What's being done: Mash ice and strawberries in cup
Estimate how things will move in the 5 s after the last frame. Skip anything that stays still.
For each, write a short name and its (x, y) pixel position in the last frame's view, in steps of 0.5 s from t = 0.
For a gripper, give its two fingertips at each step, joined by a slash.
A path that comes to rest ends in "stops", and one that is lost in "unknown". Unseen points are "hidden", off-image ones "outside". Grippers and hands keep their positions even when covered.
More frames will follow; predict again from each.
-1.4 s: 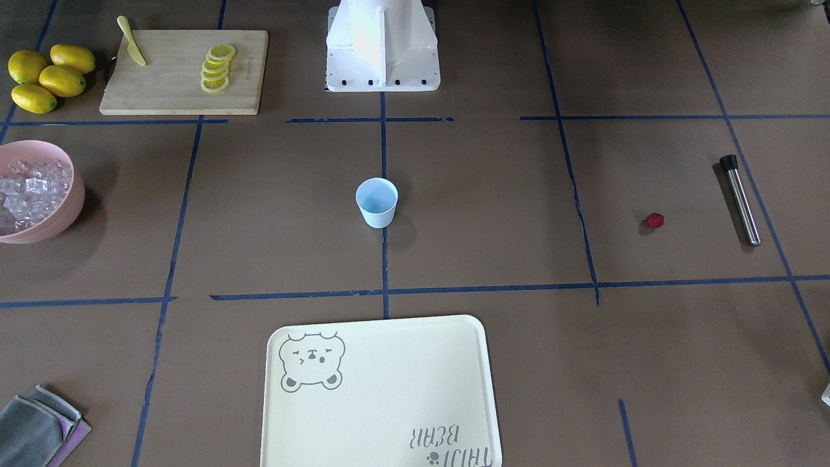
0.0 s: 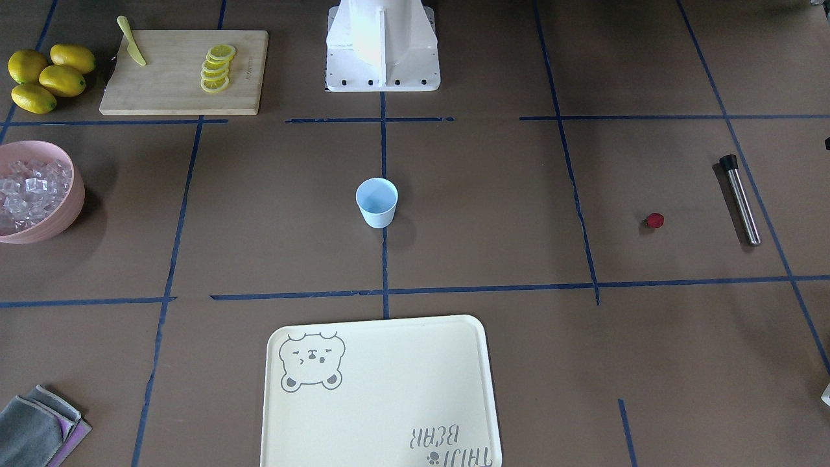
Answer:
clear ice cube: (13, 204) (13, 204) (13, 204) (13, 204) (13, 204) (13, 204) (45, 200) (172, 186) (298, 172) hidden hidden
robot's right gripper: outside outside (23, 195)/outside (36, 201)/outside (34, 203)/outside (25, 205)/(11, 206) (25, 206)/(13, 209) (102, 197)/(89, 199) (303, 169)/(292, 169) (384, 178)/(374, 177) (390, 189)/(379, 188)

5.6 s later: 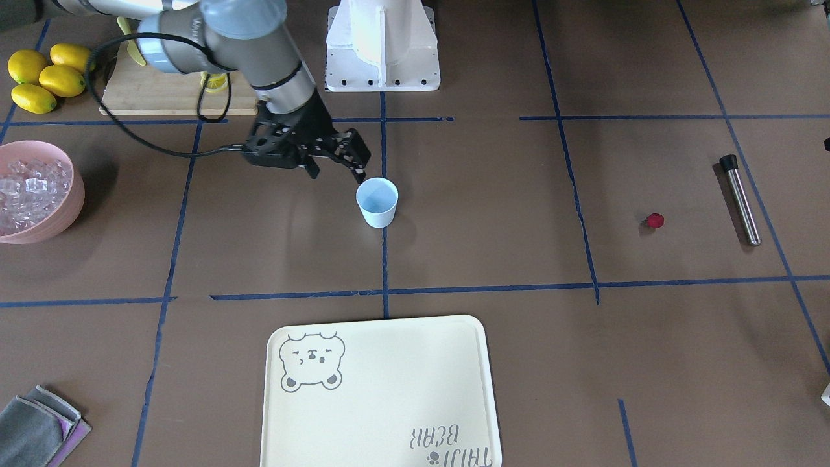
clear ice cube: (36, 185) (36, 185) (36, 185) (36, 185) (36, 185) (36, 185) (36, 185) (36, 185) (50, 183) (110, 171) (205, 172)
robot's right gripper: (360, 182)/(320, 178) (172, 191)/(127, 187) (58, 175)/(5, 180) (47, 177)/outside (57, 180)/(7, 192) (58, 180)/(11, 192) (59, 181)/(17, 192) (56, 184)/(26, 191) (52, 184)/(39, 187) (97, 170)/(84, 174) (234, 162)/(222, 164)

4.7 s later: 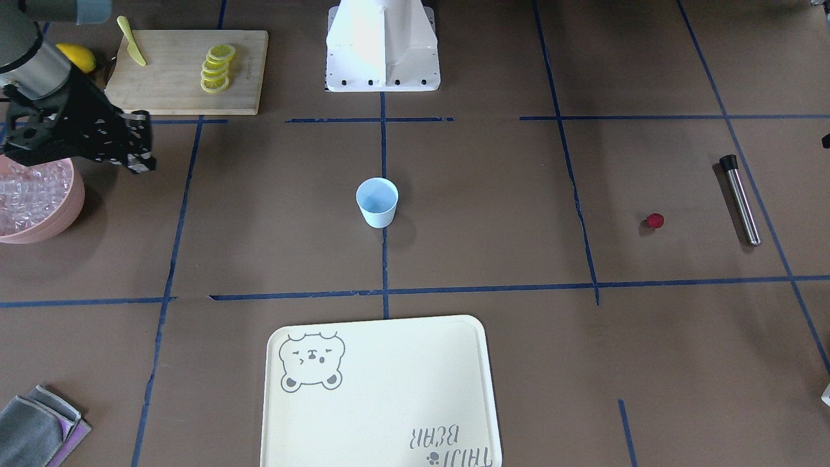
clear ice cube: (139, 165) (268, 179) (364, 192) (372, 201) stops
robot's right gripper: (155, 167)/(142, 170) (303, 173)/(291, 174) (379, 196)/(368, 196) (388, 195)/(371, 195) (368, 189)/(324, 189) (171, 181)/(126, 185) (43, 168)/outside (16, 189)/outside (37, 198)/outside (40, 193)/outside (31, 188)/(9, 185)

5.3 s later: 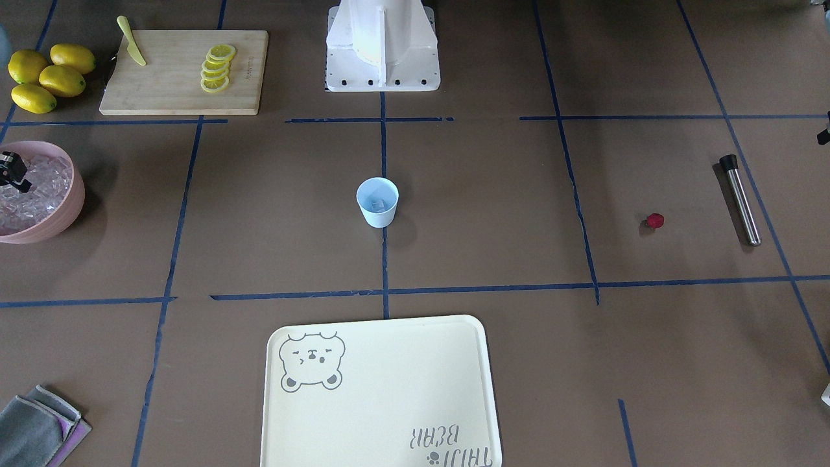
robot's left gripper: outside/(821, 142) outside/(821, 142) outside/(821, 142) outside/(821, 142) outside/(820, 142) outside/(820, 142) outside/(820, 142) outside/(820, 142) outside/(820, 142) outside/(799, 144) (762, 173)/(719, 167)
robot's right gripper: (27, 188)/(11, 186) (15, 184)/outside (19, 177)/(3, 176) (97, 187)/(81, 186) (262, 177)/(246, 173) (350, 176)/(334, 172) (375, 182)/(360, 178) (377, 190)/(361, 186) (378, 194)/(359, 189) (373, 190)/(330, 178) (238, 176)/(191, 170)

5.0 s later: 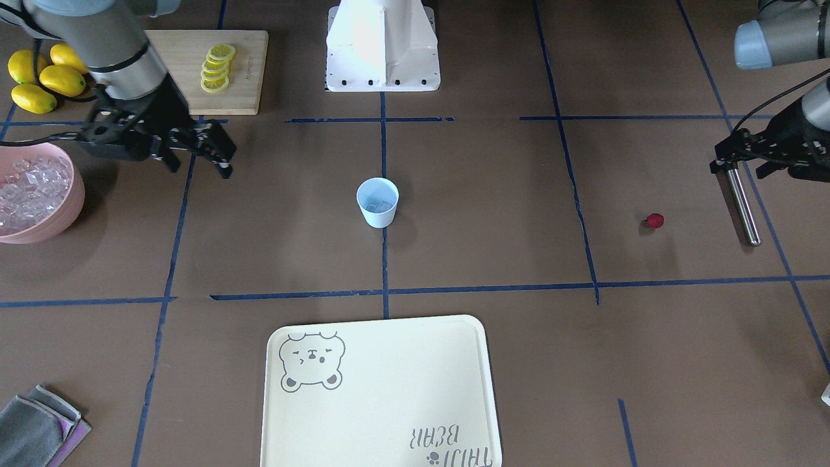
red strawberry: (655, 221) (655, 221) (655, 221) (655, 221) (651, 222) (648, 223) (632, 220) (556, 203) (448, 187) (402, 188) (388, 197)
robot's left gripper: (757, 175)/(714, 169) (699, 202)/(656, 196) (679, 215)/(636, 210) (673, 220)/(634, 215) (675, 223)/(637, 218) (669, 224)/(641, 220) (641, 227)/(627, 224) (561, 200)/(547, 197) (443, 180)/(428, 177) (395, 193)/(380, 190) (392, 195)/(375, 193)
robot's right gripper: (229, 176)/(181, 170) (126, 182)/(70, 180) (106, 185)/(49, 184) (106, 185)/(49, 184) (106, 184)/(49, 184) (106, 185)/(48, 184) (105, 185)/(47, 184) (85, 189)/(25, 189) (68, 195)/(7, 197) stops

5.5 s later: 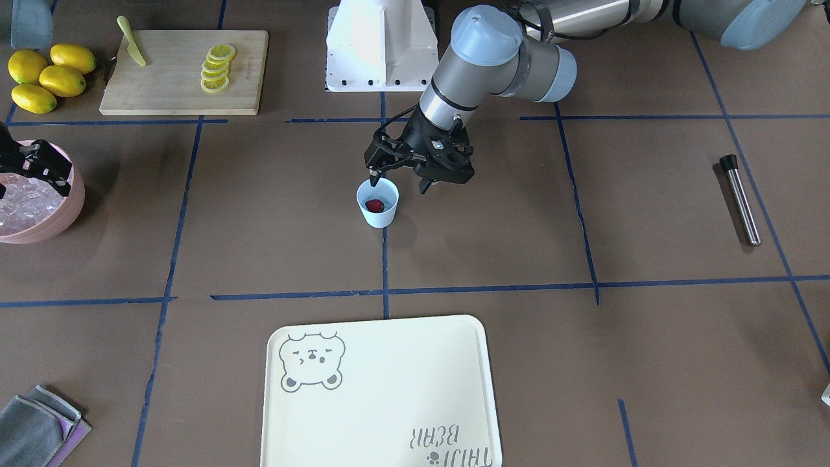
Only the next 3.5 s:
steel muddler with black tip: (741, 200) (741, 200) (741, 200) (741, 200) (741, 200) (741, 200) (739, 200) (708, 207)
robot's left gripper: (419, 191)/(374, 183) (540, 195)/(498, 188) (695, 208)/(649, 200) (803, 214)/(755, 209) (804, 214)/(762, 217) (771, 219)/(731, 219) (758, 220)/(726, 219) (722, 224)/(711, 223)
robot's right gripper: (66, 192)/(5, 195) (58, 193)/outside (48, 191)/outside (29, 189)/outside stops

